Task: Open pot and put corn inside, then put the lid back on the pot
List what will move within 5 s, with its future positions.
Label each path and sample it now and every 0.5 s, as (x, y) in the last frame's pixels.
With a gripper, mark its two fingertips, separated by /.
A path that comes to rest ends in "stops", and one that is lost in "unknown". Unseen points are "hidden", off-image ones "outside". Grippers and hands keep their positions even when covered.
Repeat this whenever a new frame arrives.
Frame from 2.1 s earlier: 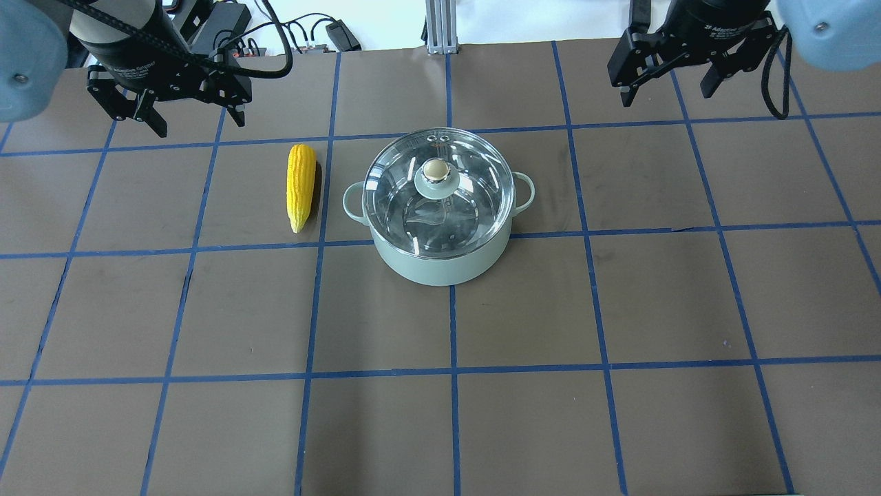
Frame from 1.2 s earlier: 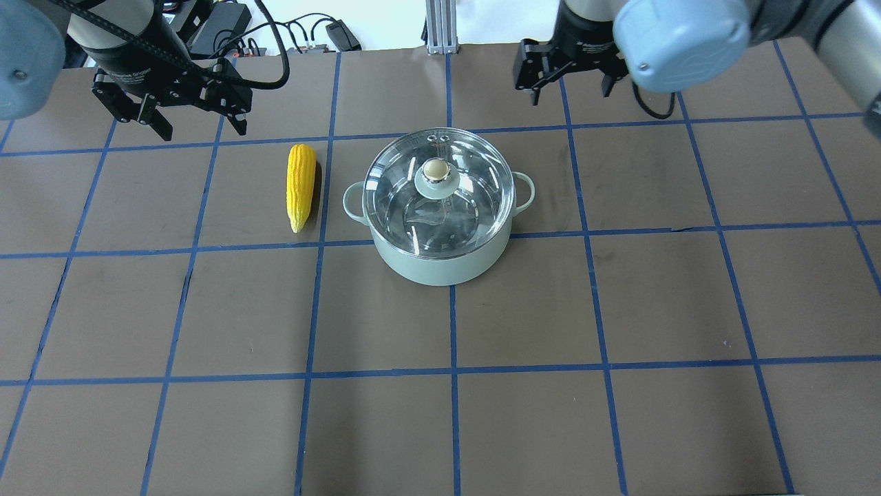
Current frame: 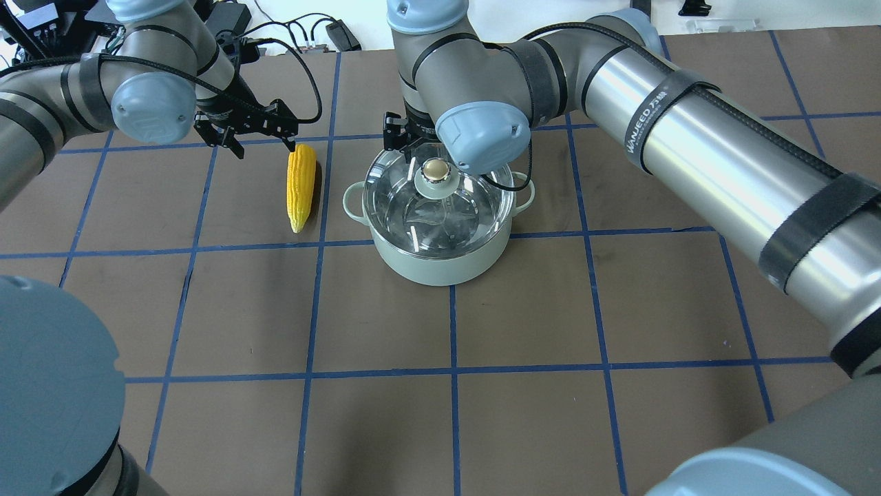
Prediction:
yellow corn cob: (300, 186) (300, 186) (300, 186) (300, 186) (298, 186) (290, 185) (262, 174) (282, 161) (400, 174) (434, 209) (436, 215)
glass pot lid: (439, 192) (439, 192) (442, 186) (446, 175) (499, 155) (712, 135) (790, 144) stops
robot's left gripper: (238, 149)/(286, 143) (257, 167)/(302, 160) (265, 178)/(308, 171) (269, 185)/(311, 177) (275, 191)/(312, 183) (284, 190)/(304, 185) (258, 178)/(280, 172) (287, 150)/(306, 145) (387, 152)/(407, 150) (427, 193)/(445, 192) (429, 211)/(447, 210)
robot's right gripper: (413, 158)/(468, 160) (411, 170)/(461, 172) (417, 174)/(447, 176) (420, 159)/(451, 162) (525, 119)/(560, 120) (699, 105)/(736, 101) (782, 123)/(818, 117) stops

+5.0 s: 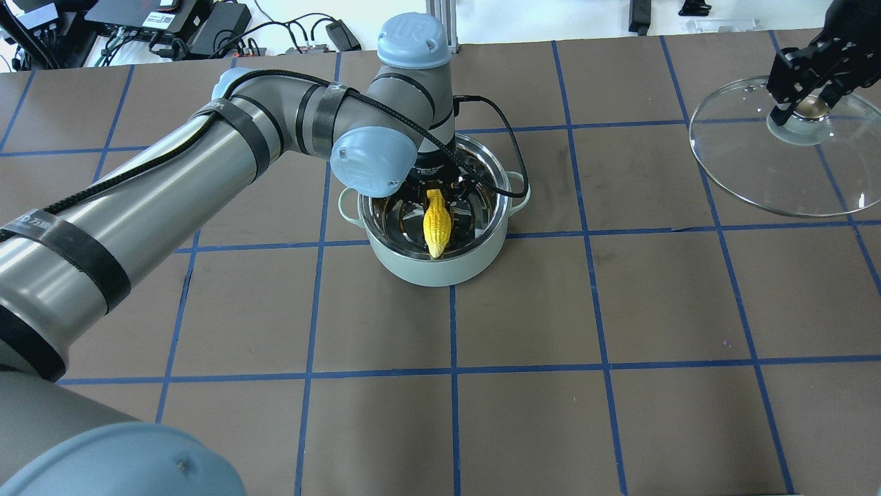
glass pot lid: (796, 146) (794, 144) (789, 139) (781, 134) (680, 124) (540, 134) (459, 160) (436, 178) (435, 185) stops
robot's left gripper: (429, 211)/(447, 210) (423, 215)/(451, 214) (409, 197)/(462, 194) (358, 154)/(416, 152) (250, 125)/(312, 127) (197, 108)/(263, 110) (186, 100)/(255, 103) stops
robot's right gripper: (781, 124)/(817, 118) (780, 121)/(816, 115) (778, 121)/(814, 115) (772, 115)/(809, 111) (675, 99)/(711, 96) (524, 104)/(558, 107) (441, 135)/(473, 140) (421, 154)/(452, 158) (421, 161)/(451, 165) stops

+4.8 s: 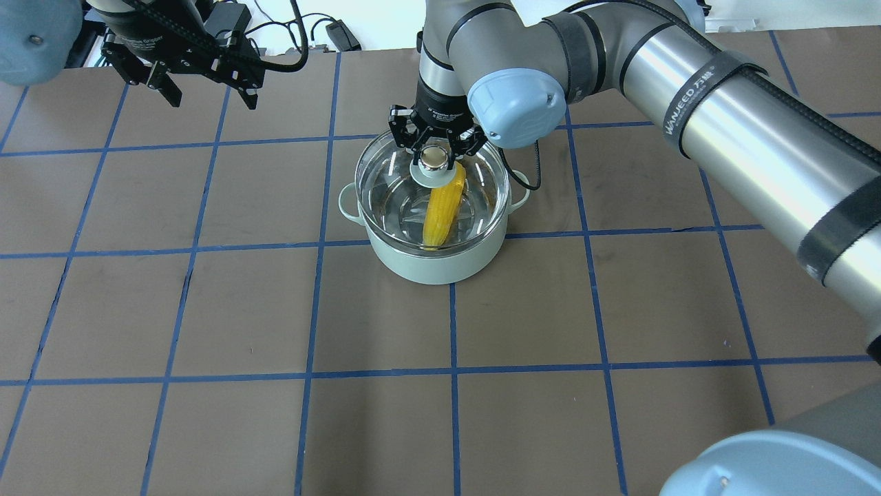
robot's left gripper: (184, 102)/(253, 104) (186, 103)/(255, 104) (187, 102)/(257, 104) (185, 118)/(258, 115) (196, 138)/(268, 134) stops
robot's right gripper: (419, 162)/(449, 166) (418, 163)/(448, 167) (419, 166)/(449, 170) (417, 162)/(448, 167) (413, 158)/(454, 164) (467, 123)/(513, 127) (592, 99)/(660, 95) (605, 120)/(676, 114) stops

